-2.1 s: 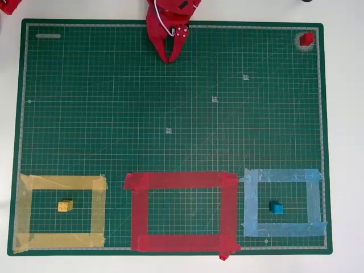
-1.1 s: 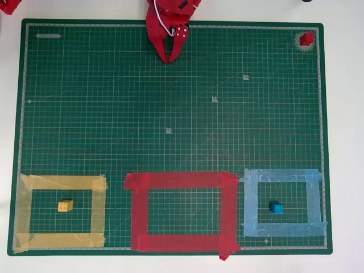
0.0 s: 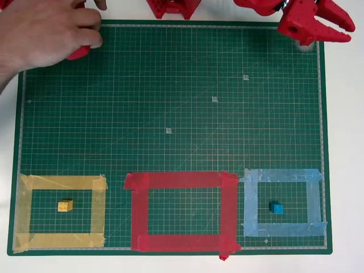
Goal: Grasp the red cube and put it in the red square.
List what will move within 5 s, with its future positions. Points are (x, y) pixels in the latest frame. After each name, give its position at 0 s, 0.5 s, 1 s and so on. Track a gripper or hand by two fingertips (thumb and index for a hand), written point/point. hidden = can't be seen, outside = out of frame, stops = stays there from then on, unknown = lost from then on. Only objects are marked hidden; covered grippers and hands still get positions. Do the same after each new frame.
human hand: (78, 6)/(104, 8) (82, 6)/(107, 10) (85, 6)/(110, 12) (90, 6)/(114, 14) (97, 6)/(121, 13) (96, 10)/(119, 11) (95, 13)/(117, 9) (94, 15)/(114, 7) (93, 15)/(112, 7) (92, 17)/(111, 8) (91, 18)/(109, 9)
gripper: (351, 40)/(353, 34) (327, 24)/(330, 15) (310, 30)/(312, 19) (309, 37)/(311, 27) (316, 37)/(319, 24) (312, 39)/(315, 26) (314, 44)/(318, 30) (314, 45)/(318, 32) (310, 44)/(313, 30) stops

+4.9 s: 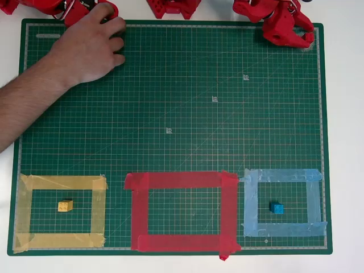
red cube: (307, 39) (307, 40) (329, 58) (234, 137) (158, 198) (168, 200) (180, 204) stops
human hand: (91, 18)/(110, 9) (89, 19)/(106, 11) (73, 53)/(94, 55) outside outside outside outside outside outside outside outside
gripper: (309, 45)/(312, 32) (309, 45)/(310, 39) (331, 64)/(333, 57) (231, 188)/(239, 186) (154, 206)/(161, 206) (168, 207)/(175, 207) (176, 210)/(183, 210) (176, 210)/(183, 210) (176, 210)/(184, 210) (176, 206)/(185, 206) (175, 208)/(193, 208)

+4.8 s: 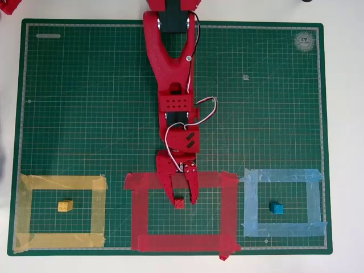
gripper: (176, 207)/(192, 207) (161, 217)/(183, 217) (156, 147)/(181, 148) (161, 107)/(161, 107) (165, 85)/(165, 85) (166, 66)/(166, 66) stops

